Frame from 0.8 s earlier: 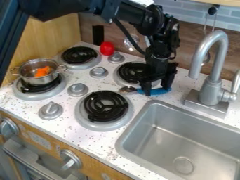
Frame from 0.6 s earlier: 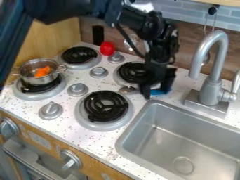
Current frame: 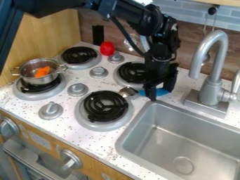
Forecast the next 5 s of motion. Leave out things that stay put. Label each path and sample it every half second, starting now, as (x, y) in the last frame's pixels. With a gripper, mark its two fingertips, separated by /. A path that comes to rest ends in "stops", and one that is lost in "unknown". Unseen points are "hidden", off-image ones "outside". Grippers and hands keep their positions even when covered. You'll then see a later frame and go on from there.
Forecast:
blue-handled metal spoon: (145, 92) (145, 92) (145, 92) (145, 92) (147, 90) (147, 90) (144, 92) (141, 92) (143, 81) (141, 84) (148, 91)
black robot gripper: (153, 100)/(169, 92) (158, 89)/(171, 77) (155, 95)/(164, 82) (152, 100)/(160, 87) (156, 97)/(162, 86) (156, 96)/(160, 90) (153, 99)/(158, 94) (151, 100)/(156, 95) (150, 88)/(157, 84) (145, 93)/(155, 90) (148, 99)/(157, 98)

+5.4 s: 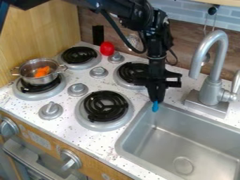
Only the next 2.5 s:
blue-handled metal spoon: (156, 95) (158, 95) (163, 94) stops
black robot gripper: (153, 102)/(160, 102) (156, 100)/(162, 100) (161, 99)/(166, 99) (160, 96)/(169, 96) (155, 90)/(172, 90) (151, 86)/(174, 86)

